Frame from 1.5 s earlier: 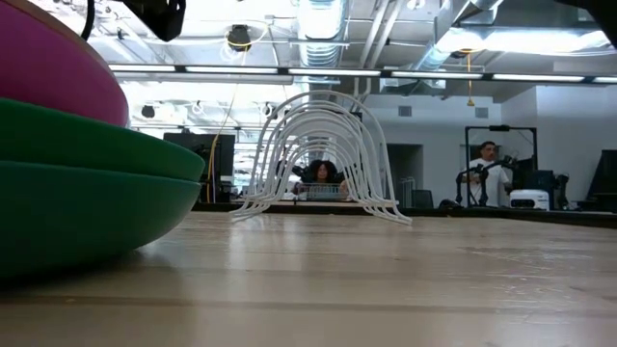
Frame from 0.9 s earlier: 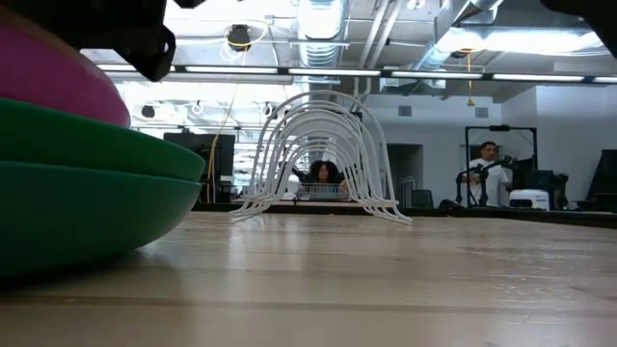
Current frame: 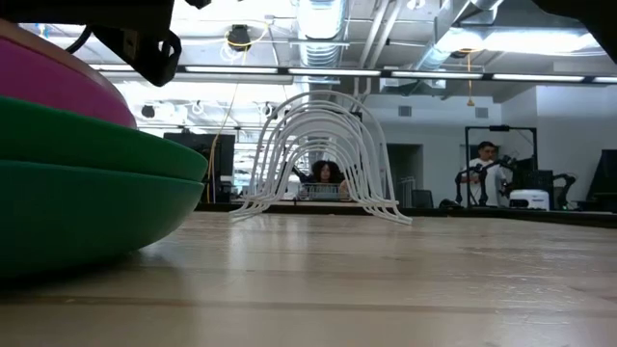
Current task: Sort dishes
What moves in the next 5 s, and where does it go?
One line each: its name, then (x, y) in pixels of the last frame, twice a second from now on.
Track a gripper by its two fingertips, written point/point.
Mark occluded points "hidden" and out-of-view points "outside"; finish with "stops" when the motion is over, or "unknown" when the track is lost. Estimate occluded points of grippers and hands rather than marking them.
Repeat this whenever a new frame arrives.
brown plate: (37, 79) (38, 92) (39, 104) (38, 96) (37, 87) (37, 79) (37, 94) (37, 101) hidden (34, 84) (34, 95)
pink plate: (48, 94) (49, 99) (50, 104) (50, 106) (49, 107) (48, 109) (48, 109) (48, 109) (47, 109) (44, 114) (44, 114)
robot's right gripper: outside (86, 34)/(92, 44) (112, 38)/(115, 43) (112, 39)/(115, 44) (112, 39)/(115, 44) (94, 26)/(97, 32) outside/(54, 14) outside/(56, 18) outside/(56, 18) outside outside

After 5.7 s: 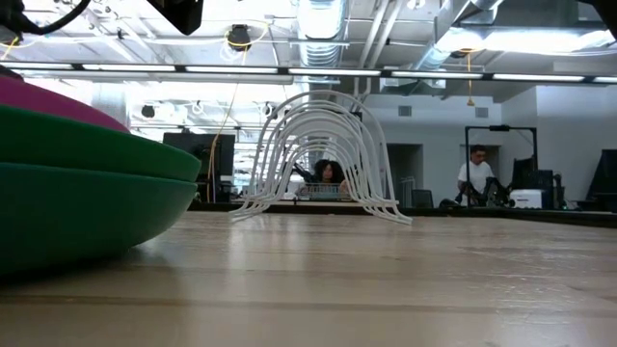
brown plate: hidden (37, 63) (37, 58) (37, 55) (37, 53) (37, 53) (43, 55) (55, 57) (63, 53) hidden hidden
pink plate: (44, 115) (44, 111) (44, 109) (45, 106) (45, 101) (45, 97) (46, 97) (51, 118) stops

